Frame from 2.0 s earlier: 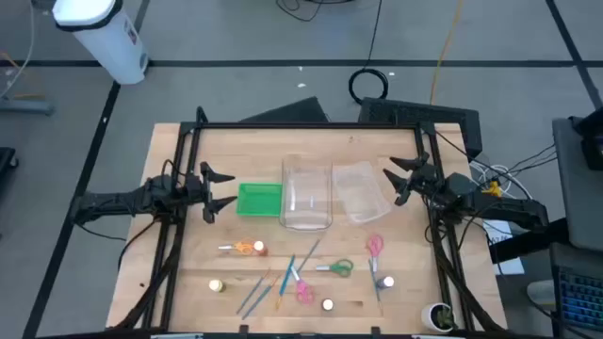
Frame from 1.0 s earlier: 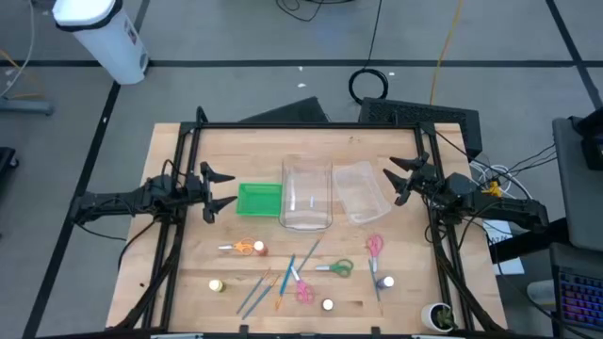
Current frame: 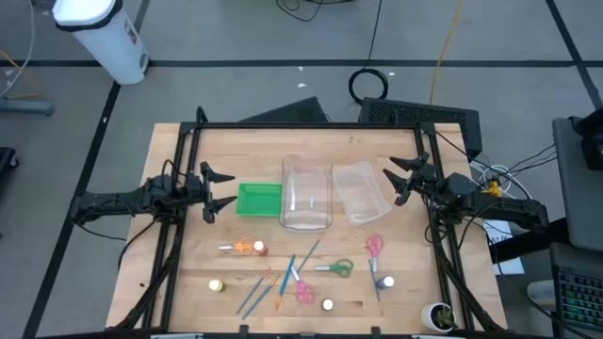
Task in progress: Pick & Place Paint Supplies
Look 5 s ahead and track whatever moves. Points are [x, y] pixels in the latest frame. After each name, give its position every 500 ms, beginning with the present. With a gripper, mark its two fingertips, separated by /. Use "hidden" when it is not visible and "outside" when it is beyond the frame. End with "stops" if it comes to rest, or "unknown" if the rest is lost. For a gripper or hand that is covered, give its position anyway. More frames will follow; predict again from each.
robot's left gripper: [235, 178]/[237, 197] [235, 178]/[237, 197] [235, 178]/[237, 197] [235, 178]/[237, 197] [235, 178]/[237, 197] [235, 177]/[236, 196] [235, 180]/[233, 194] [231, 204]/[220, 217] [247, 228]/[241, 247] [246, 233]/[247, 250] [245, 228]/[250, 244]

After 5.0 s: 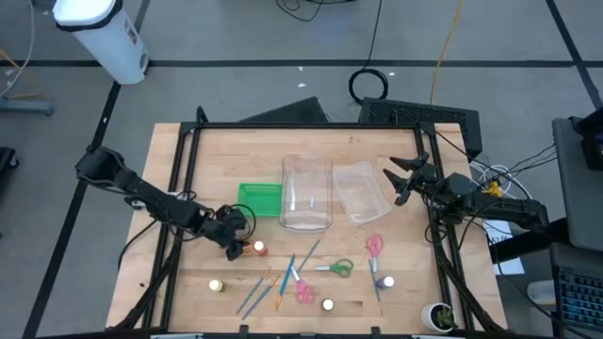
orange scissors: [237, 248] [237, 248] [237, 247] [237, 245] [235, 236] [239, 212] [257, 200] [262, 200] stops
robot's left gripper: [245, 228]/[250, 244] [245, 234]/[246, 244] [245, 237]/[246, 241] [244, 237]/[244, 237] [244, 237]/[244, 237] [245, 207]/[245, 207] [265, 185]/[265, 186] [271, 197]/[271, 198] [271, 186]/[273, 195] [247, 179]/[249, 191] [232, 176]/[233, 187]

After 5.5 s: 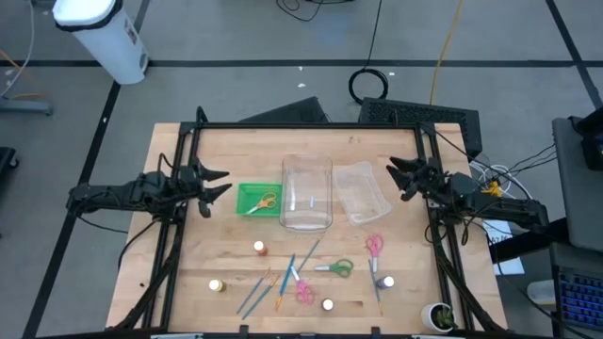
pink scissors: [375, 250] [375, 250] [375, 250] [375, 250] [375, 250] [376, 252] [377, 249] [354, 258] [336, 253] [319, 218] [319, 193]
robot's left gripper: [230, 173]/[232, 184] [230, 174]/[232, 185] [230, 174]/[232, 185] [230, 174]/[232, 185] [230, 174]/[232, 185] [230, 174]/[232, 185] [230, 174]/[232, 185] [230, 174]/[232, 185] [230, 174]/[232, 185] [230, 174]/[232, 185] [245, 183]/[244, 194]
robot's right gripper: [387, 167]/[390, 160] [398, 199]/[389, 188] [366, 241]/[371, 227] [382, 245]/[392, 238] [383, 239]/[390, 235] [391, 234]/[392, 233] [385, 229]/[385, 229] [347, 242]/[347, 242] [330, 237]/[330, 237] [315, 203]/[315, 203] [324, 175]/[324, 175]

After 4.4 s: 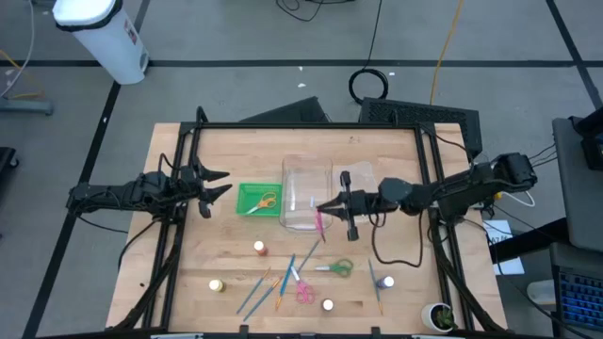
pink scissors: [319, 223] [319, 198] [323, 188] [325, 184] [325, 181] [305, 180] [272, 192] [261, 203] stops
robot's left gripper: [230, 174]/[232, 185] [240, 182]/[238, 194] [270, 182]/[269, 194] [320, 182]/[322, 194] [325, 174]/[329, 184] [317, 169]/[317, 170] [272, 196]/[272, 197] [266, 199]/[266, 201] [265, 193]/[266, 201] [266, 188]/[269, 203] [271, 185]/[274, 202]
robot's right gripper: [316, 207]/[316, 207] [322, 177]/[322, 177] [329, 172]/[329, 172] [331, 169]/[331, 169] [332, 169]/[332, 169] [334, 170]/[335, 169] [339, 176]/[345, 169] stops

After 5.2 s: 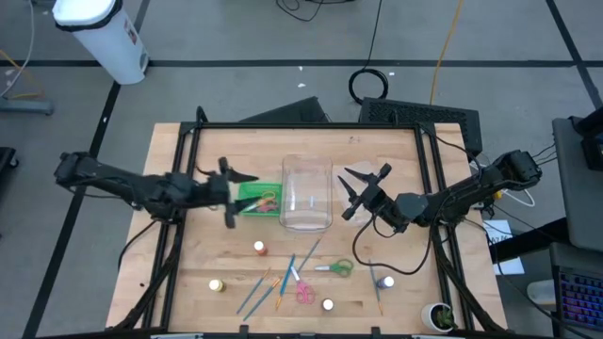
green scissors: [336, 268] [336, 268] [336, 268] [336, 268] [336, 268] [336, 268] [336, 268] [336, 267] [336, 266] [335, 259] [327, 232]
robot's left gripper: [259, 177]/[261, 195] [249, 177]/[253, 193] [257, 182]/[262, 197] [258, 183]/[264, 199] [258, 183]/[264, 199] [258, 183]/[264, 199] [258, 183]/[264, 199] [258, 183]/[264, 199] [258, 183]/[264, 199] [258, 183]/[264, 199] [269, 176]/[274, 191]
robot's right gripper: [339, 175]/[344, 168] [329, 198]/[333, 190] [312, 245]/[311, 237] [340, 266]/[339, 259] [345, 259]/[344, 252] [347, 256]/[347, 249] [343, 265]/[343, 258] [342, 260]/[342, 257] [341, 257]/[341, 257] [336, 252]/[336, 252] [321, 234]/[321, 234]

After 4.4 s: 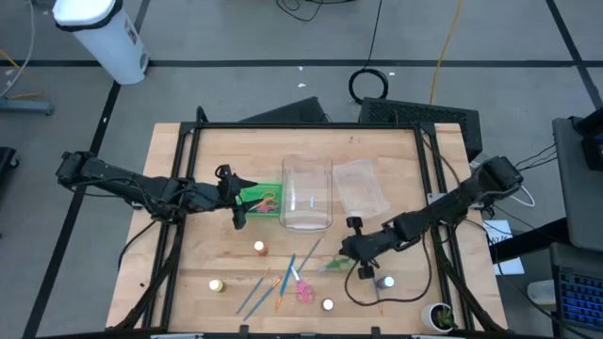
green scissors: [336, 265] [328, 237] [320, 209] [313, 188] [311, 189] [310, 189] [309, 188] [303, 187] [275, 187] [260, 194] [259, 199]
robot's left gripper: [258, 183]/[264, 199] [265, 176]/[270, 192] [283, 178]/[288, 194] [288, 175]/[294, 192] [290, 174]/[297, 188] [295, 177]/[300, 190] [298, 184]/[298, 185] [288, 180]/[288, 181] [249, 177]/[249, 177] [247, 195]/[247, 195] [248, 197]/[248, 198]
robot's right gripper: [338, 253]/[338, 253] [324, 243]/[324, 243] [325, 184]/[325, 184] [325, 180]/[325, 180] [324, 181]/[324, 181] [323, 182]/[323, 182] [324, 182]/[324, 182] [331, 181]/[333, 178] [359, 169]/[366, 164] [380, 161]/[388, 156] [376, 160]/[383, 154]

